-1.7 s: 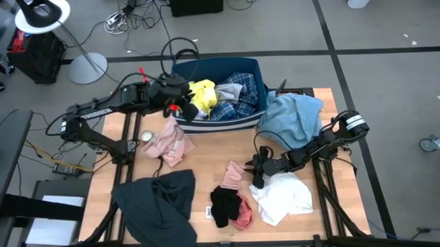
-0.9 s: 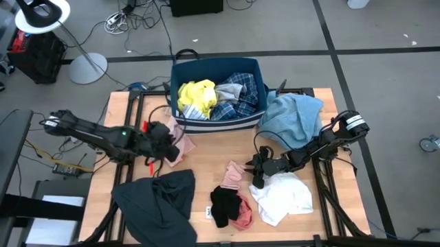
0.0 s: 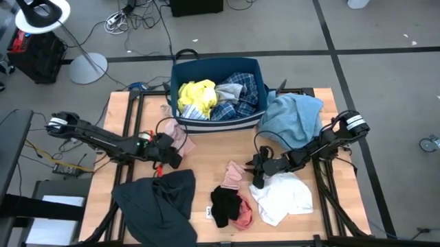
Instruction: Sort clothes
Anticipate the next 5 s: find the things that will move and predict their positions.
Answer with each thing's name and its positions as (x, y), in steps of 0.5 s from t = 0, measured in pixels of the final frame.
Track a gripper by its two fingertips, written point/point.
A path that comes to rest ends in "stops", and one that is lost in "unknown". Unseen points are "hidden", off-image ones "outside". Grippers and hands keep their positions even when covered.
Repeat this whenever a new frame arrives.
pink sock: (179, 152) (182, 155) (185, 158) (188, 160) (193, 158) (200, 135) (203, 82) (195, 96) (192, 103) stops
robot's left gripper: (176, 149)/(178, 150) (187, 156)/(187, 156) (193, 145)/(193, 145) (190, 151)/(192, 156) (191, 158)/(192, 160) (210, 137)/(210, 137) (202, 75)/(202, 75) (192, 84)/(196, 89) (190, 90)/(194, 94) (185, 96)/(188, 101) (166, 111)/(170, 115)

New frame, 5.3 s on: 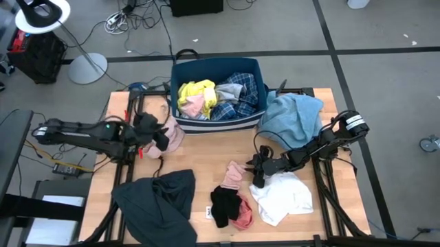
light pink garment: (164, 139) (164, 139) (165, 139) (170, 141) (181, 128) (189, 102) (195, 81) (192, 92) stops
robot's left gripper: (164, 125)/(168, 128) (162, 137)/(166, 140) (161, 147)/(165, 149) (173, 145)/(173, 145) (179, 121)/(179, 121) (185, 77)/(185, 77) (187, 67)/(187, 67) (186, 82)/(188, 83) (184, 78)/(189, 81) (155, 79)/(161, 82) (158, 106)/(163, 108)

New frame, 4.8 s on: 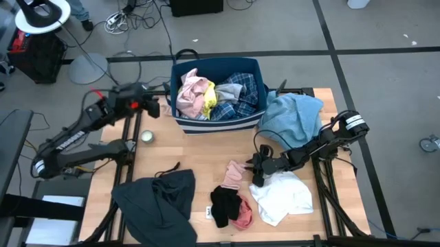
pink patterned sock: (166, 110) (166, 110) (166, 110) (166, 110) hidden hidden (165, 109) (161, 105) (159, 88) (195, 87) (212, 102)
robot's left gripper: (153, 96)/(158, 98) (160, 109)/(165, 111) (165, 111)/(170, 114) (167, 111)/(172, 113) (169, 111)/(174, 112) (174, 117)/(174, 117) (169, 120)/(169, 120) (160, 111)/(160, 111) (154, 90)/(154, 90) (191, 90)/(191, 90) (211, 96)/(212, 98)

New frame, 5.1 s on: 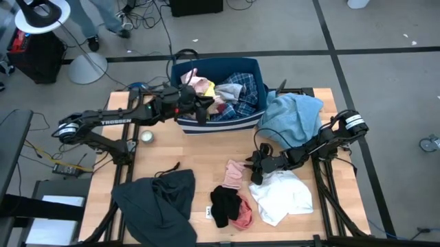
pink sock: (233, 175) (233, 175) (233, 175) (233, 175) (233, 175) (230, 164) (227, 154) (222, 112) (222, 94) (223, 96) (225, 97)
robot's left gripper: (212, 98)/(214, 100) (211, 98)/(213, 102) (191, 108)/(194, 114) (183, 130)/(184, 136) (183, 139)/(185, 145) (183, 140)/(185, 146) stops
robot's right gripper: (244, 166)/(246, 161) (244, 166)/(246, 161) (244, 167)/(246, 162) (242, 168)/(243, 163) (235, 171)/(236, 166) (235, 172)/(235, 168) (229, 154)/(229, 154) (222, 100)/(223, 100) (229, 82)/(231, 80) (222, 102)/(227, 93) (235, 126)/(237, 115)

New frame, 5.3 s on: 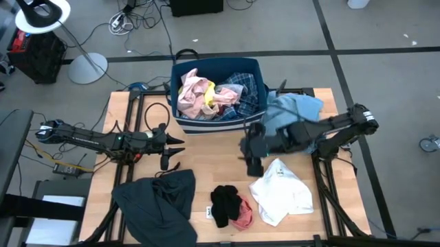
small black garment: (225, 204) (225, 204) (225, 204) (225, 204) (225, 204) (221, 191) (212, 126) (215, 143) (214, 153) stops
blue striped laundry basket: (218, 95) (218, 95) (218, 95) (218, 95) (218, 95) (218, 95) (218, 95) (218, 95) (218, 95) (217, 92) (214, 86)
robot's right gripper: (238, 158)/(239, 145) (238, 187)/(238, 176) (232, 199)/(232, 189) (230, 196)/(230, 196) (229, 193)/(229, 192) (223, 168)/(223, 168) (214, 87)/(214, 87) (223, 72)/(223, 72) (220, 115)/(220, 112) (215, 149)/(216, 140) (211, 149)/(214, 137)

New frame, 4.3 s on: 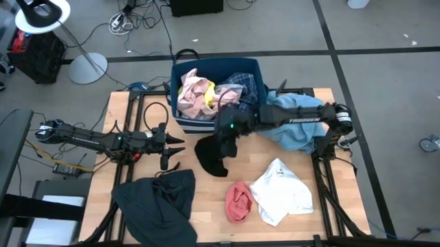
light pink garment: (192, 94) (189, 89) (186, 85) (183, 81) (180, 80) (180, 80) (180, 80) (184, 87) (185, 97) (187, 89) (189, 85)
pink patterned sock: (210, 110) (207, 106) (205, 103) (203, 101) (201, 104) (201, 104) (201, 105) (204, 113) (205, 122) (206, 113) (207, 106)
pink sock: (225, 97) (222, 94) (219, 91) (215, 89) (214, 90) (214, 90) (214, 90) (218, 100) (218, 111) (219, 100) (220, 94)
small black garment: (214, 153) (214, 153) (214, 153) (214, 153) (214, 153) (214, 153) (214, 153) (214, 153) (212, 162) (210, 168) (210, 168)
blue striped laundry basket: (218, 95) (215, 89) (213, 83) (210, 79) (210, 80) (210, 80) (210, 81) (215, 91) (216, 101) (216, 96) (217, 92)
robot's right gripper: (217, 139)/(218, 133) (215, 154)/(217, 143) (214, 146)/(216, 134) (221, 122)/(224, 111) (218, 107)/(220, 96) (224, 111)/(225, 101) (229, 110)/(230, 104) (231, 119)/(231, 119) (234, 143)/(234, 143) (231, 114)/(231, 114) (234, 111)/(234, 107)

